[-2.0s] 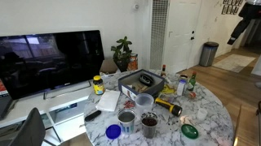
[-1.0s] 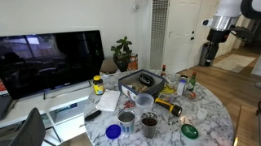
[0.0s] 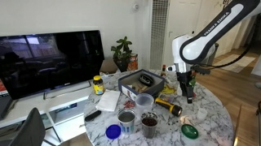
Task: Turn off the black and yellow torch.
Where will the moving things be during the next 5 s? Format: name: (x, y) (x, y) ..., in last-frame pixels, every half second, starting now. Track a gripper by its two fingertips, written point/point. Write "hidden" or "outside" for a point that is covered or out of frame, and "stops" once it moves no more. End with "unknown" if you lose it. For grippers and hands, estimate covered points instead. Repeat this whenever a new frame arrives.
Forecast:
gripper: (185, 96)/(190, 103) (181, 96)/(185, 103) (181, 98)/(181, 105) (179, 102)/(178, 104) (176, 103)/(176, 103) (174, 102)/(173, 102) (173, 103)/(173, 103) (172, 103)/(172, 103) stops

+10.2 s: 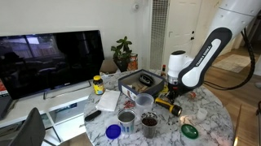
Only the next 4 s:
gripper: (172, 103)/(172, 103) (172, 103)/(172, 103) (172, 104)/(171, 104) (172, 103)/(172, 103) (172, 102)/(171, 102) (173, 98)/(169, 102) (176, 93)/(171, 100) (180, 87)/(178, 94) (185, 79)/(185, 86)

